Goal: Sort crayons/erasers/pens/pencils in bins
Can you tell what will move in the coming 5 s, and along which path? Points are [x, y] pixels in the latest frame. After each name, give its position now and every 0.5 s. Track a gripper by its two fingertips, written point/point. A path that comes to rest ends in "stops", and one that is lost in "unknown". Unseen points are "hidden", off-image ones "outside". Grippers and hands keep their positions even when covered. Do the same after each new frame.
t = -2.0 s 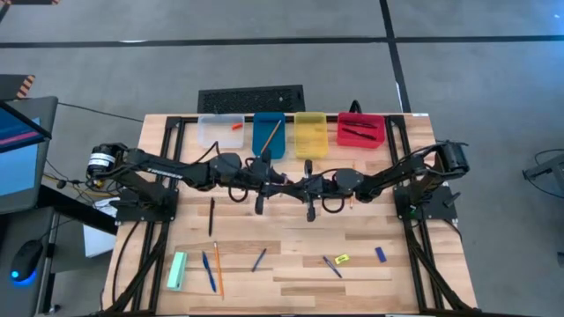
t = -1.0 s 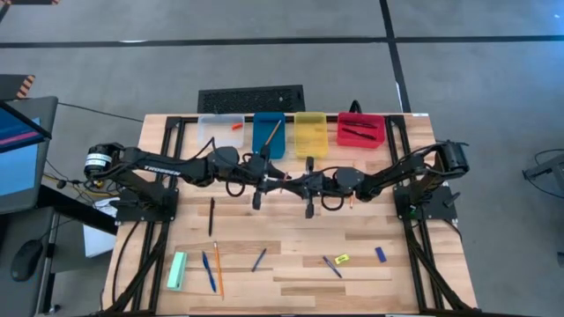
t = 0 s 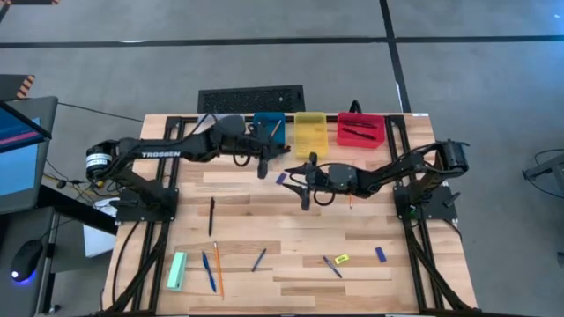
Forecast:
orange pencil: [285, 147] [265, 117] [266, 129] [266, 137] [266, 140] stops
robot's left gripper: [289, 148]/[289, 148] [268, 118]/[268, 119] [278, 119]/[278, 119] [280, 125]/[281, 125] [278, 129]/[279, 130] [276, 133]/[276, 134] [274, 124]/[276, 126] [277, 120]/[280, 122] [278, 129]/[278, 129] [270, 174]/[270, 174] [268, 173]/[268, 173]
robot's right gripper: [282, 184]/[285, 171] [294, 177]/[294, 176] [296, 176]/[296, 176] [296, 180]/[296, 180] [296, 180]/[296, 180] [296, 180]/[296, 180] [296, 181]/[296, 180] [296, 180]/[296, 180] [297, 181]/[297, 181] stops

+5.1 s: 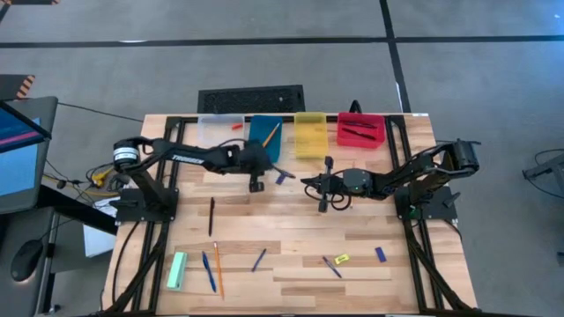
robot's left gripper: [268, 167]/[268, 167] [272, 158]/[272, 158] [277, 156]/[277, 156] [280, 156]/[280, 156] [271, 185]/[271, 185] [252, 204]/[252, 204] [218, 246]/[218, 246] [208, 256]/[211, 256] [202, 257]/[212, 257] [202, 256]/[210, 256] [205, 255]/[206, 256]
robot's right gripper: [300, 181]/[301, 181] [301, 181]/[301, 181] [301, 181]/[301, 181] [301, 181]/[301, 181] [307, 190]/[307, 190] [309, 190]/[309, 190] stops

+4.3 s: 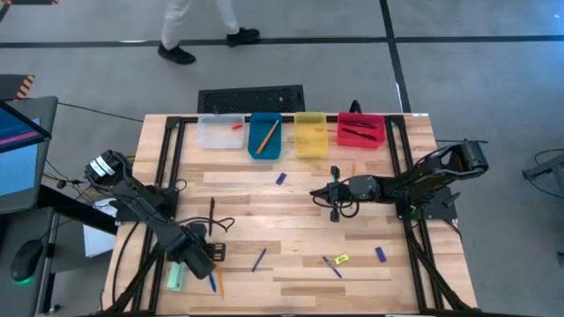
blue pen: [209, 272] [205, 266] [201, 260] [211, 230] [244, 191] [279, 178] [284, 173] [290, 169] [294, 166] [295, 166] [302, 167]
robot's left gripper: [201, 256]/[210, 256] [203, 256]/[207, 256] [204, 249]/[205, 249] [213, 211]/[214, 211] [252, 180]/[253, 181] [284, 175]/[284, 176] [290, 161]/[290, 161] [294, 159]/[294, 160] [294, 158]/[294, 159] [294, 158]/[294, 159] [293, 157]/[292, 165]
robot's right gripper: [310, 194]/[310, 194] [310, 194]/[310, 194] [310, 194]/[310, 194] [310, 192]/[310, 192] [311, 191]/[311, 191] [316, 193]/[316, 193] [308, 187]/[309, 183] [297, 176]/[300, 164] [292, 173]/[294, 165] [292, 170]/[292, 168] [297, 169]/[298, 168]

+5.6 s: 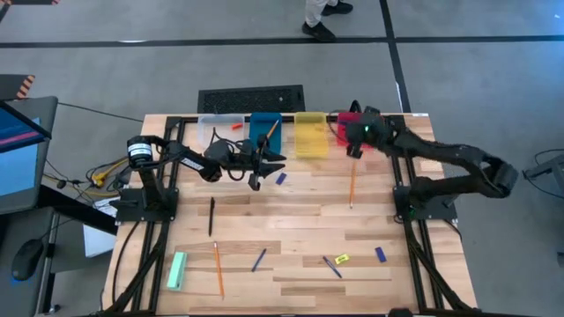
robot's left gripper: [286, 159]/[285, 165] [286, 160]/[285, 166] [287, 160]/[286, 166] [287, 163]/[285, 169] [288, 166]/[287, 169] [292, 173]/[292, 173] [291, 175]/[291, 175] [289, 183]/[289, 183] [283, 189]/[283, 190] [282, 179]/[285, 187] [279, 175]/[285, 182]
robot's right gripper: [349, 127]/[350, 126] [358, 126]/[359, 125] [357, 131]/[358, 130] [357, 132]/[358, 128] [350, 126]/[350, 126] [323, 151]/[323, 151] [321, 173]/[321, 173] [333, 178]/[333, 178] [334, 183]/[334, 183] [331, 187]/[331, 187] [331, 189]/[331, 189]

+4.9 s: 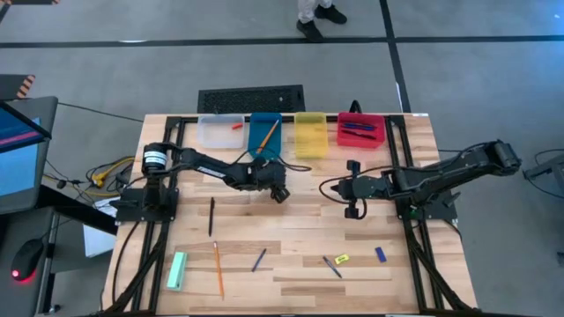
robot's left gripper: [279, 174]/[284, 181] [280, 177]/[283, 182] [279, 182]/[280, 185] [269, 179]/[270, 182] [240, 145]/[242, 147] [224, 130]/[226, 133] [224, 127]/[226, 129] [225, 129]/[227, 131] [223, 125]/[227, 129] [235, 123]/[235, 123] [263, 153]/[263, 153]

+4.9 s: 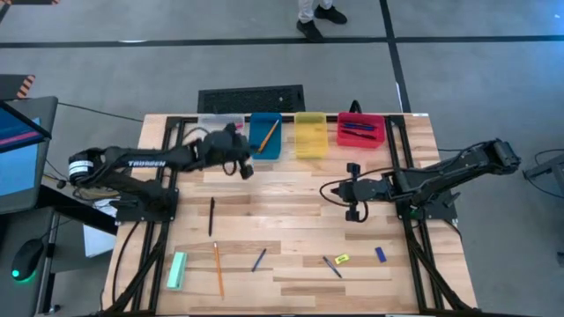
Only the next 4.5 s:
orange pencil: hidden [352, 184] [352, 184] [352, 184] [352, 184] [352, 184] [352, 184] hidden hidden [316, 159]
robot's left gripper: [259, 147]/[259, 147] [266, 168]/[266, 168] [268, 187]/[268, 187] [273, 189]/[273, 189] [274, 190]/[274, 190] [274, 190]/[274, 190] [274, 191]/[274, 191] [274, 190]/[274, 190] [278, 176]/[278, 177] [281, 173]/[281, 181]
robot's right gripper: [331, 192]/[331, 192] [332, 198]/[332, 198] [342, 205]/[342, 205] [350, 205]/[349, 202] [355, 209]/[350, 201] [351, 205]/[347, 201] [339, 198]/[338, 197] [324, 191]/[323, 190] [316, 174]/[316, 173] [317, 161]/[317, 159]

